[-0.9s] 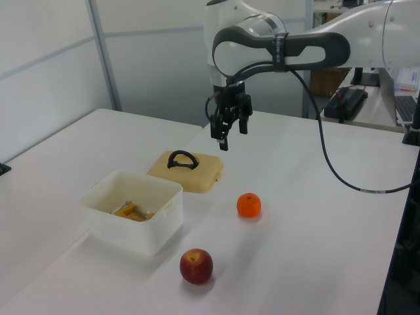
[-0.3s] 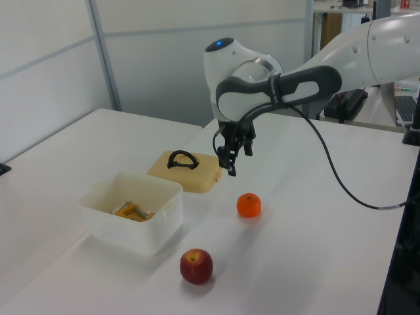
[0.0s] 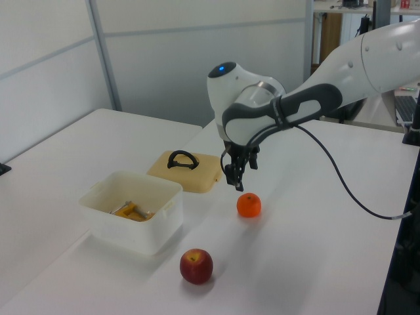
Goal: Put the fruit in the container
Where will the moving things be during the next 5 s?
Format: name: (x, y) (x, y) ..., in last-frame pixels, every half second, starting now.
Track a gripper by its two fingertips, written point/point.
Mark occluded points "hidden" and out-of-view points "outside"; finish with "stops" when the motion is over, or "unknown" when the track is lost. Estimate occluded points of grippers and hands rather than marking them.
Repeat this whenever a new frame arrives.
orange: (249, 205) (249, 205) (249, 205) (240, 190) (213, 161) (170, 178) (165, 201) (163, 212) hidden (163, 212) (163, 212)
gripper: (254, 170)/(240, 190) (254, 190)/(241, 212) (255, 194)/(244, 216) (251, 187)/(240, 204) (225, 156)/(206, 166) (182, 175)/(158, 181) (175, 182)/(145, 188) (182, 193)/(154, 208) (194, 233)/(170, 257) (205, 248)/(183, 274) (210, 256)/(191, 283)

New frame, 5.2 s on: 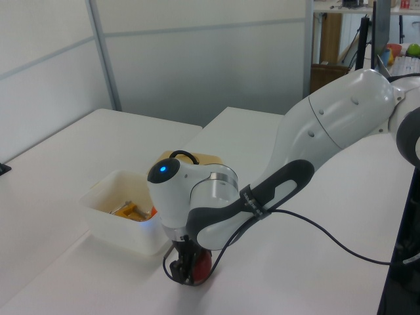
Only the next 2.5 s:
red apple: (196, 266) (174, 222) (156, 189) (135, 209) (105, 216) (105, 216)
gripper: (207, 259)/(191, 283) (183, 215)/(161, 234) (171, 187)/(144, 195) (170, 188)/(140, 196) (196, 187)/(171, 202) (237, 150)/(220, 168)

